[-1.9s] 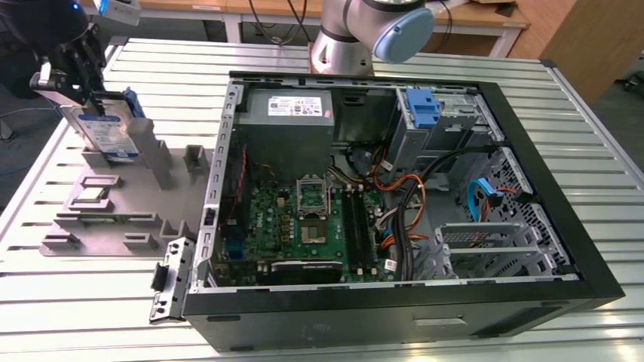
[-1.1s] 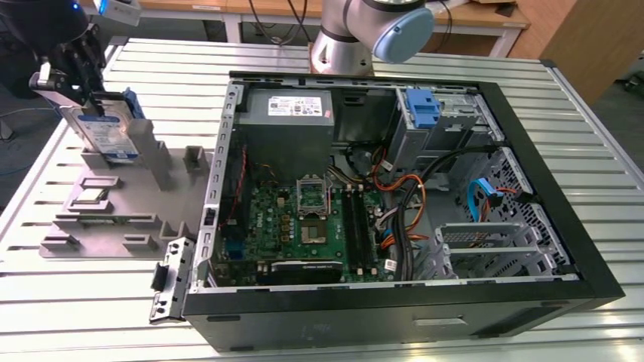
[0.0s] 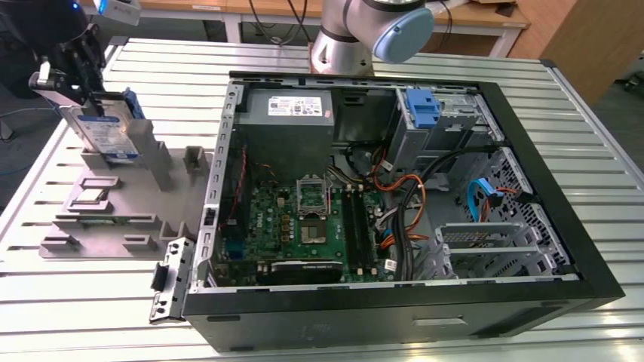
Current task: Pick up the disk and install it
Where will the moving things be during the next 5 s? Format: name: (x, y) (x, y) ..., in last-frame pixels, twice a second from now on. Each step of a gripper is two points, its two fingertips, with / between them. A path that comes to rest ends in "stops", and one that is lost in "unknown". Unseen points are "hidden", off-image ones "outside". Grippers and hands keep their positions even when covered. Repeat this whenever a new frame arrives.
hard disk in blue caddy: (109, 127) (107, 124) (105, 121) (104, 118) (102, 115) (101, 114) (101, 113) (98, 109) (96, 105) stops
gripper: (101, 102)/(94, 114) (98, 97)/(91, 109) (94, 90)/(87, 102) (92, 87)/(85, 99) (92, 87)/(85, 99) (92, 87)/(85, 99) (91, 85)/(84, 97) (88, 80)/(81, 92) (86, 76)/(79, 89) stops

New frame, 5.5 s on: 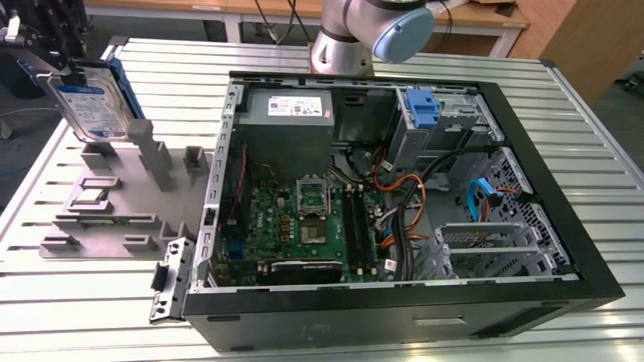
hard disk in blue caddy: (95, 102) (95, 102) (95, 102) (93, 100) (92, 97) (89, 92) (88, 89) (87, 87) stops
gripper: (84, 72)/(76, 85) (84, 72)/(76, 84) (84, 72)/(76, 84) (82, 69)/(74, 81) (80, 65)/(72, 77) (77, 60)/(69, 73) (75, 56)/(66, 69) (74, 55)/(66, 68) stops

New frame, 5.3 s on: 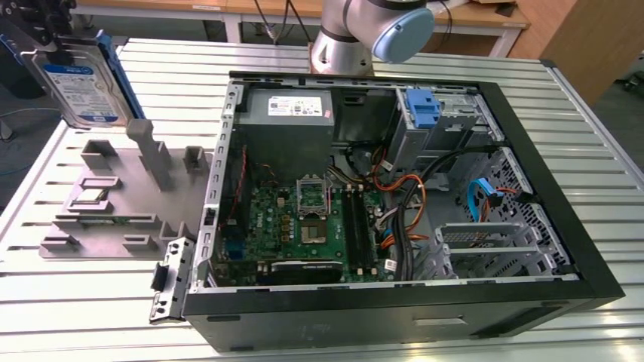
hard disk in blue caddy: (86, 83) (85, 82) (84, 79) (83, 77) (82, 76) (82, 74) (81, 73) (80, 72) (79, 71) (79, 70) (76, 66)
gripper: (72, 51)/(63, 63) (71, 49)/(62, 62) (69, 47)/(61, 59) (68, 44)/(59, 56) (66, 42)/(57, 54) (66, 41)/(57, 53) (65, 39)/(56, 51) (64, 38)/(55, 50) (64, 38)/(55, 50) (63, 36)/(54, 49) (60, 31)/(51, 43)

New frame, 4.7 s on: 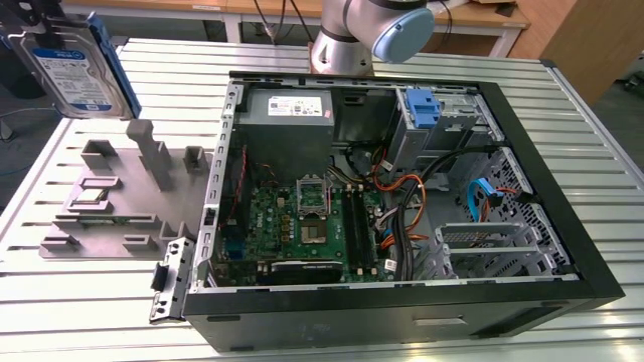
hard disk in blue caddy: (79, 69) (75, 63) (71, 56) (68, 50) (65, 44) (64, 42) (64, 42) (63, 40) (61, 36) (58, 30) (56, 25)
gripper: (62, 35)/(53, 47) (59, 28)/(49, 41) (54, 21)/(44, 33) (49, 11)/(38, 23) (44, 3)/(33, 15) (43, 2)/(33, 14) (43, 2)/(32, 14) (42, 1)/(32, 13) outside/(28, 6) outside outside

